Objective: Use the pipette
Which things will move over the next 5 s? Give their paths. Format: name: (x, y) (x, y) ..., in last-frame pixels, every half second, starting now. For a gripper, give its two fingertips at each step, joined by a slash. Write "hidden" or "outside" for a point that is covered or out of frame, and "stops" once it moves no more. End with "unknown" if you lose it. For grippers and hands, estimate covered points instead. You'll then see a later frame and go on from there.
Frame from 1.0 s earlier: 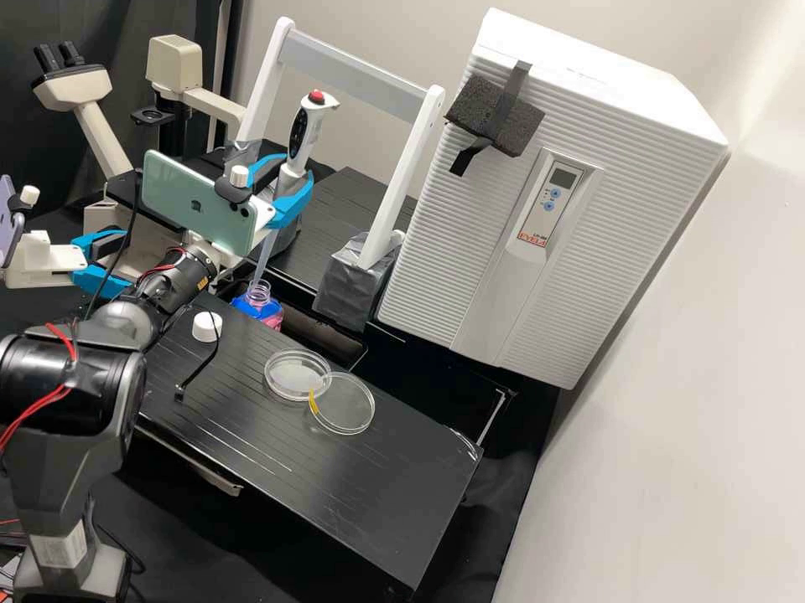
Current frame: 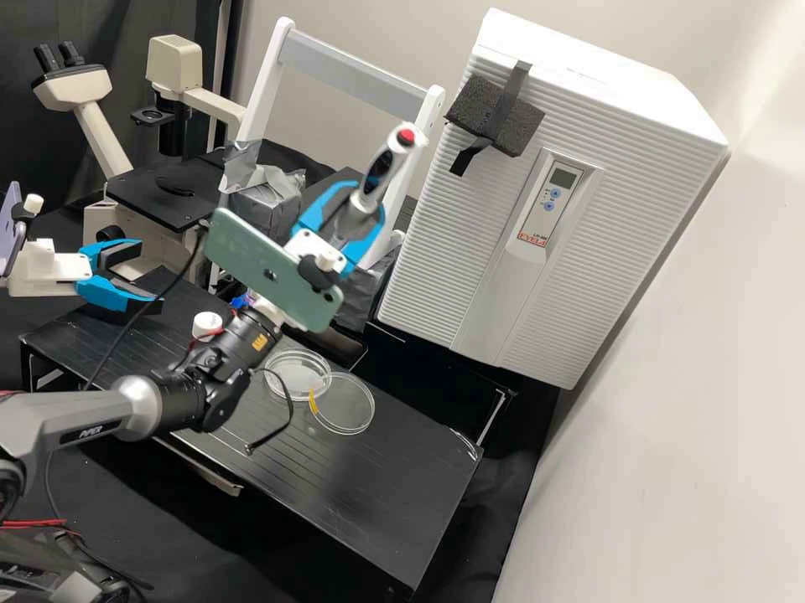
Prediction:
white pipette with red button: (352, 215) (372, 233) (382, 259) (350, 215) (328, 186) (304, 193) (322, 224) (328, 235) (328, 235) (315, 220) (309, 222)
robot's left gripper: (141, 300)/(126, 247) (142, 305)/(132, 250) (142, 310)/(134, 253) (140, 307)/(130, 251) (139, 307)/(130, 252) (140, 310)/(135, 253) (141, 314)/(139, 256) (141, 314)/(139, 256) (141, 314)/(139, 256) (147, 239)/(132, 186) (149, 191)/(119, 141)
robot's right gripper: (378, 215)/(353, 195) (393, 241)/(370, 218) (411, 259)/(386, 238) (383, 212)/(355, 192) (345, 193)/(316, 181) (321, 195)/(291, 185) (337, 224)/(309, 212) (346, 235)/(319, 222) (346, 235)/(319, 222) (330, 221)/(303, 210) (319, 220)/(292, 209)

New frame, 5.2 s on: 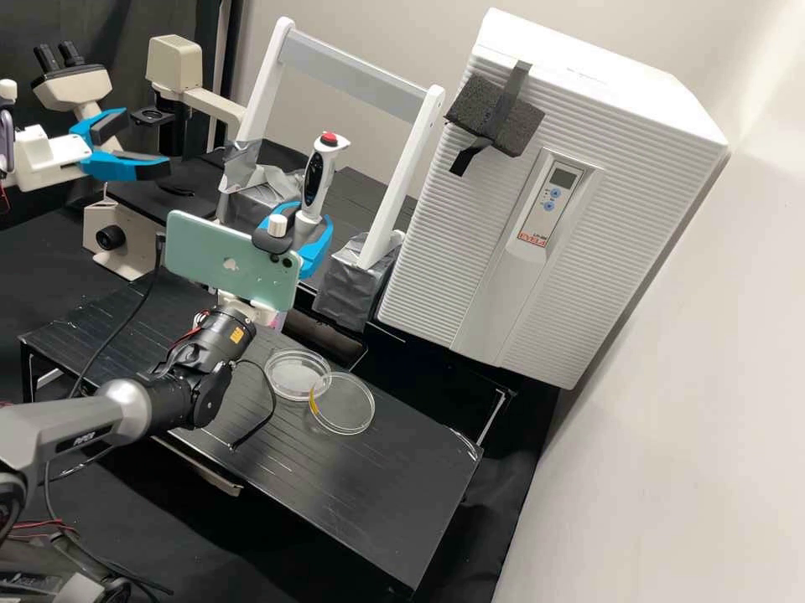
white pipette with red button: (307, 222) (317, 218) (322, 210) (342, 210) (356, 211) (362, 214) (368, 217) (354, 210) (337, 197) (316, 174) (341, 196)
robot's left gripper: (146, 166)/(111, 121) (144, 159)/(109, 118) (144, 165)/(110, 123) (145, 173)/(112, 130) (148, 180)/(119, 136) (148, 187)/(120, 145) (141, 194)/(108, 153) (143, 197)/(112, 155) (144, 202)/(116, 159) stops
robot's right gripper: (325, 225)/(299, 214) (337, 214)/(310, 202) (342, 208)/(315, 195) (349, 207)/(322, 194) (403, 223)/(377, 204) (408, 232)/(382, 213) (385, 221)/(359, 204) (372, 215)/(346, 195) (367, 199)/(339, 179) (346, 176)/(317, 156) (367, 195)/(339, 176)

